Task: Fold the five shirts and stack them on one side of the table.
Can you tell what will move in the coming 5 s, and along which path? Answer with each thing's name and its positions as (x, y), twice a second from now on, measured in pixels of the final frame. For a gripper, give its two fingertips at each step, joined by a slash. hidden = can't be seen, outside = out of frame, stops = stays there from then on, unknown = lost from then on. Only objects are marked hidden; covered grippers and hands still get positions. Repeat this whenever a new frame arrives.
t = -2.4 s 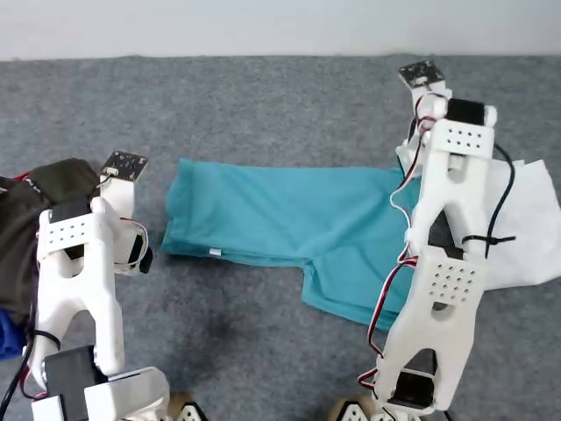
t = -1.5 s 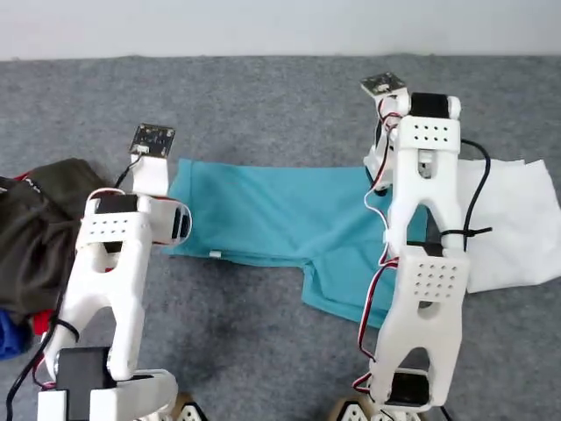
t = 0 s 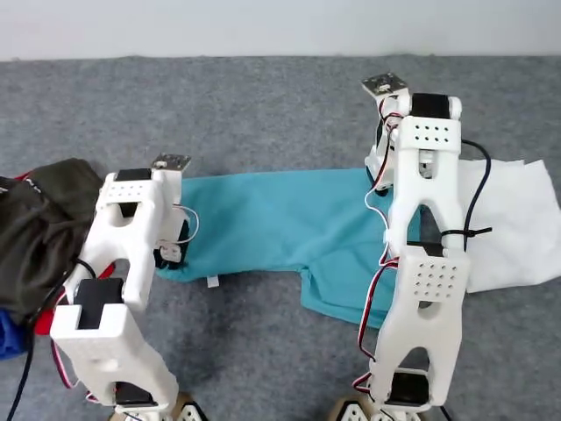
teal shirt: (300, 237) (297, 237) (296, 238) (296, 240) (295, 242) (295, 244) (293, 232) (292, 220) (291, 221) (291, 241) (293, 248)
left gripper: (177, 269)/(172, 269) (170, 261)/(164, 260) (170, 271)/(165, 270) (171, 274)/(166, 273) (171, 274)/(166, 273) (171, 274)/(166, 273) (178, 246)/(173, 245) (185, 219)/(180, 218) (181, 225)/(176, 224) (166, 271)/(159, 269) (169, 274)/(156, 271)
right gripper: (380, 196)/(387, 194) (380, 201)/(386, 199) (373, 238)/(379, 236) (370, 275)/(376, 273) (367, 310)/(373, 307) (365, 346)/(371, 342) (375, 303)/(382, 299) (386, 260)/(392, 256) (390, 258)/(396, 255) (386, 310)/(392, 306) (386, 330)/(395, 325)

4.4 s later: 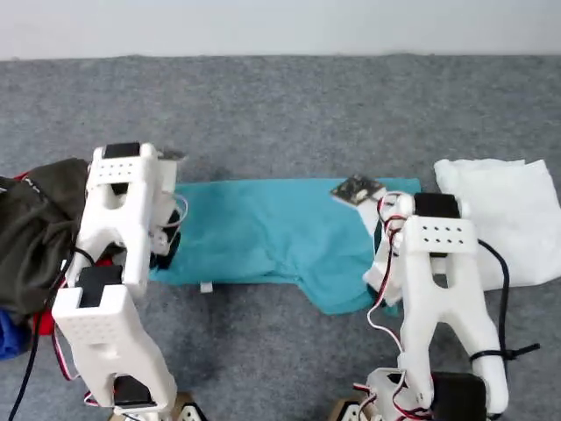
teal shirt: (291, 239) (293, 247) (294, 251) stops
left gripper: (165, 270)/(160, 269) (169, 273)/(157, 270) (167, 278)/(149, 273) (150, 273)/(132, 271) (151, 241)/(133, 245) (161, 266)/(142, 262) (152, 263)/(133, 258) (156, 264)/(138, 259) (162, 267)/(144, 262) (155, 268)/(136, 262) (152, 259)/(134, 253)
right gripper: (386, 306)/(392, 303) (386, 326)/(395, 321) (387, 326)/(399, 320) (388, 302)/(401, 296) (388, 302)/(401, 296) (388, 302)/(401, 296) (388, 302)/(401, 296) (388, 302)/(401, 296) (388, 304)/(401, 299) (386, 317)/(400, 312) (391, 323)/(404, 318)

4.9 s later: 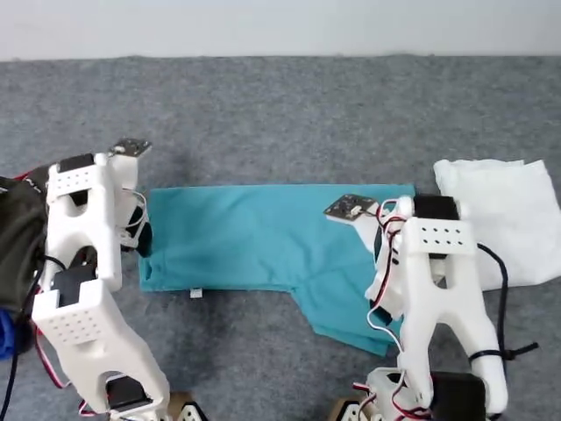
left gripper: (146, 258)/(128, 253) (177, 264)/(160, 257) (209, 270)/(191, 261) (211, 282)/(194, 270) (211, 282)/(194, 270) (211, 282)/(196, 272) (209, 280)/(196, 272) (192, 275)/(185, 271) (160, 274)/(152, 272) (161, 277)/(153, 274) (161, 280)/(153, 276)
right gripper: (386, 325)/(399, 319) (411, 316)/(424, 314) (437, 307)/(449, 309) (451, 335)/(464, 337) (445, 353)/(458, 355) (432, 353)/(445, 354) (432, 346)/(444, 348) (434, 324)/(446, 327) (410, 339)/(422, 336) (399, 347)/(412, 341) (389, 354)/(401, 346)

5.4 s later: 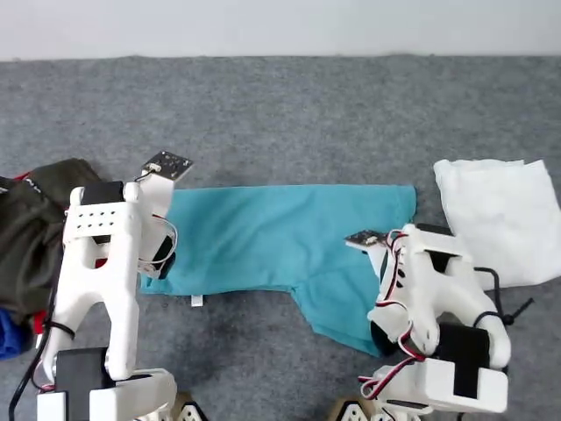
right gripper: (387, 355)/(399, 347) (390, 325)/(399, 318) (384, 312)/(392, 306) (378, 300)/(385, 295) (375, 290)/(382, 286) (371, 277)/(378, 273) (369, 252)/(376, 249) (367, 236)/(375, 234) (371, 250)/(382, 248) (352, 272)/(364, 272) (318, 283)/(331, 284)

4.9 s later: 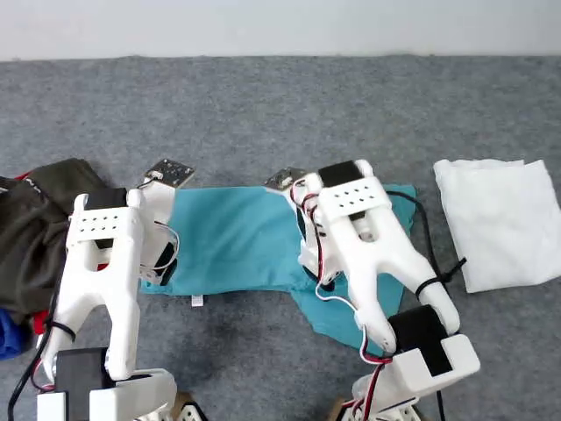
teal shirt: (289, 252) (289, 252) (289, 252) (289, 252) (289, 252) (289, 252) (289, 252) (289, 252) (288, 252) (287, 249) (283, 241)
right gripper: (321, 286)/(333, 289) (309, 273)/(322, 270) (306, 271)/(319, 266) (333, 282)/(348, 276) (344, 307)/(358, 303) (355, 332)/(369, 330) (359, 342)/(373, 341) (360, 344)/(372, 341) (362, 342)/(368, 339) (359, 318)/(365, 314) (353, 275)/(359, 271)

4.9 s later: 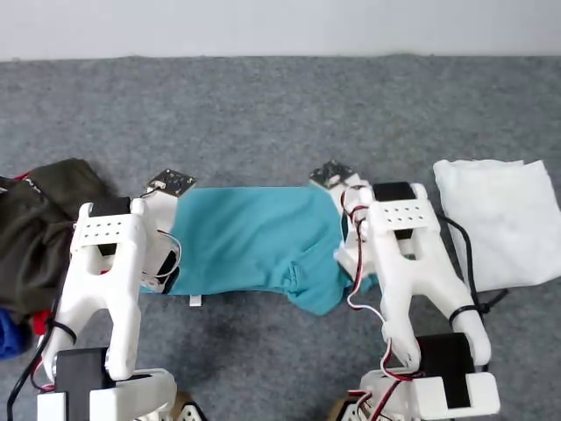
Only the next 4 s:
right gripper: (354, 281)/(360, 277) (349, 251)/(355, 247) (354, 256)/(362, 253) (375, 251)/(387, 247) (332, 292)/(346, 286) (311, 295)/(325, 287) (307, 299)/(319, 292) (300, 296)/(307, 292) (302, 264)/(309, 260)

